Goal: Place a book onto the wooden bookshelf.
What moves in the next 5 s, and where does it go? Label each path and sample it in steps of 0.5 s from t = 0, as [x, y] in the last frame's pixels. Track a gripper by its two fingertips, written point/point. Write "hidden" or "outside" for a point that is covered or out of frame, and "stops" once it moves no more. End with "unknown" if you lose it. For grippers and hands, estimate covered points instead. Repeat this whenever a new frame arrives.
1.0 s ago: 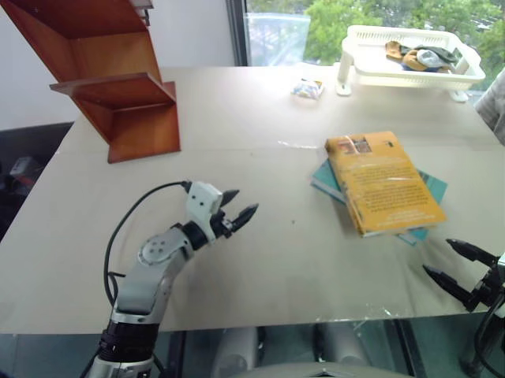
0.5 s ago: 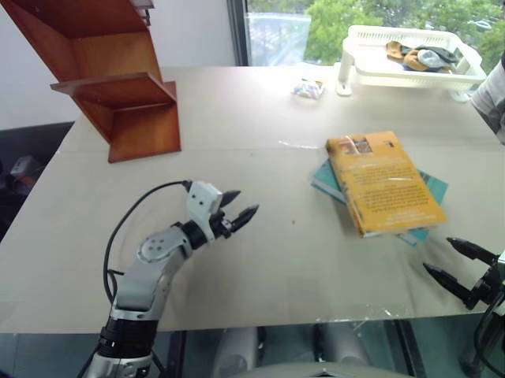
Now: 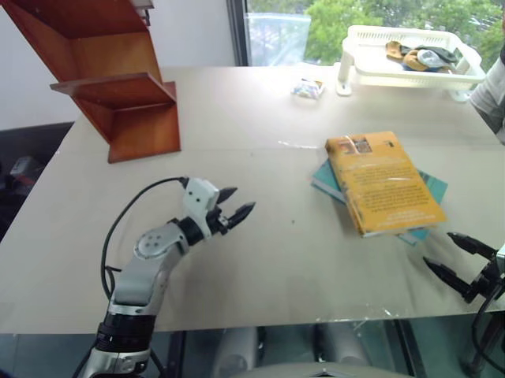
orange book: [383, 183] [379, 175] [374, 173] [374, 173] [359, 172] [347, 175] [340, 176] stops
left gripper: [256, 202]/[238, 187] [246, 180]/[229, 161] [241, 205]/[231, 180] [236, 202]/[225, 176] [231, 208]/[219, 183] [232, 205]/[221, 181] [232, 203]/[221, 179] [234, 200]/[223, 179] [238, 190]/[226, 172] [266, 183]/[261, 185] [296, 178]/[290, 187]
right gripper: [423, 257]/[447, 233] [446, 198]/[480, 184] [436, 169]/[469, 158] [388, 161]/[413, 153] [367, 168]/[393, 161] [355, 172]/[382, 168] [348, 174]/[375, 171] [349, 175]/[375, 171] [360, 176]/[380, 171] [425, 195]/[440, 176] [461, 205]/[472, 169]

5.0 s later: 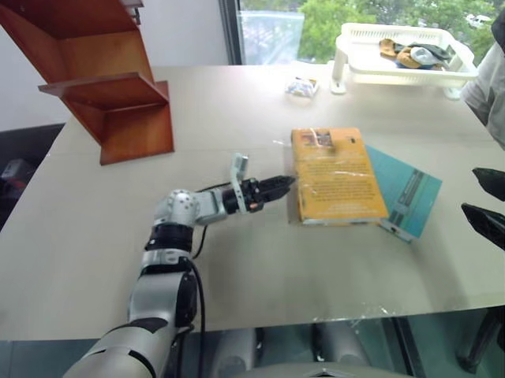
orange book: [339, 176] [339, 176] [335, 139] [328, 78] [253, 33] [142, 19] [110, 29] [96, 38] [92, 54] [103, 61] [109, 62]
left gripper: [296, 178]/[290, 187] [314, 175]/[306, 187] [311, 150]/[302, 155] [298, 106]/[290, 105] [231, 52]/[224, 54] [137, 12]/[133, 29] [110, 13]/[109, 35] [99, 20]/[99, 43] [93, 35]/[95, 59] [91, 33]/[96, 69] [119, 29]/[141, 84]
right gripper: [461, 205]/[472, 169] [467, 213]/[480, 178] [470, 196]/[482, 165] [475, 167]/[481, 142] [474, 147]/[470, 122] [491, 135]/[473, 106] [493, 132]/[470, 102] [491, 130]/[466, 98] [489, 125]/[465, 92] [483, 125]/[461, 93] [483, 151]/[467, 122]

